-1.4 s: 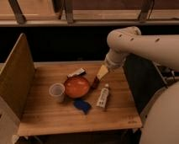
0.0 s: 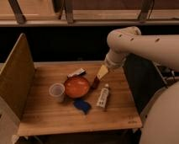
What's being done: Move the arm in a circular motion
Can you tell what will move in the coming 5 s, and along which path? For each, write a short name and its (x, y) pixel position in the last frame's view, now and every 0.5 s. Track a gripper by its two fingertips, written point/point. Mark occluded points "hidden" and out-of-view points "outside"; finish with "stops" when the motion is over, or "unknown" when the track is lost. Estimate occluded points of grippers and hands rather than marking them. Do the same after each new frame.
robot's right gripper: (100, 79)/(115, 68) (100, 79)/(115, 68) (98, 72)/(114, 63) (93, 67)/(107, 57) (78, 66)/(89, 54) (70, 74)/(81, 60) (83, 82)/(97, 70) (103, 80)/(120, 71) (99, 66)/(115, 56) (82, 68)/(95, 56) (68, 75)/(80, 62)

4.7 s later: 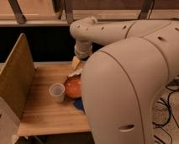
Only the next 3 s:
robot's right gripper: (75, 70)/(88, 58) (68, 79)/(80, 66) (89, 88)/(106, 77) (103, 77)/(120, 68) (87, 72)/(101, 61) (75, 79)/(89, 67) (82, 86)/(98, 74)

